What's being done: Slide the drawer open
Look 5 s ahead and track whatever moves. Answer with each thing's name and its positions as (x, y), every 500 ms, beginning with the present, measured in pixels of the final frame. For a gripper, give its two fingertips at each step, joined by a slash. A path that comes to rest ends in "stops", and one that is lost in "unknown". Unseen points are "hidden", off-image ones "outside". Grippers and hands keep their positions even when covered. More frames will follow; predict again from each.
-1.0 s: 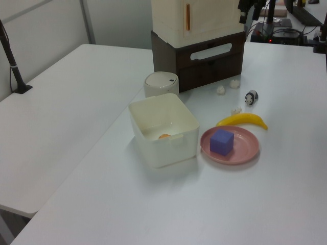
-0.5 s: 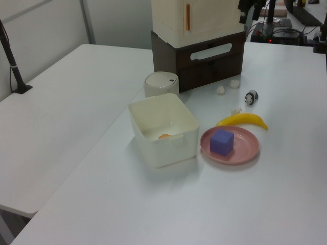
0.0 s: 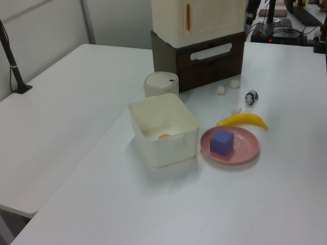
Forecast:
dark brown drawer with white handle: (210, 51) (210, 51) (210, 51) (210, 51) (210, 51) (210, 51) (210, 51) (211, 52) (216, 56) (220, 59) (220, 59)
gripper: (252, 19)/(249, 24) (253, 25)/(261, 32) (236, 37)/(245, 48) (221, 44)/(229, 57) (216, 46)/(222, 60) (216, 46)/(222, 61) (213, 55)/(220, 69) (214, 54)/(220, 69) (222, 61)/(226, 75) (226, 65)/(229, 77) (238, 39)/(228, 46)

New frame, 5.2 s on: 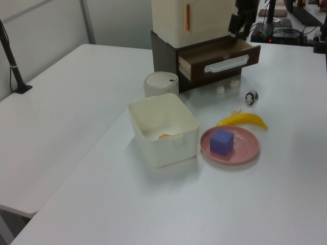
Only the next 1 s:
gripper: (246, 34)/(234, 41) (260, 15)/(246, 19) (255, 23)/(240, 27)

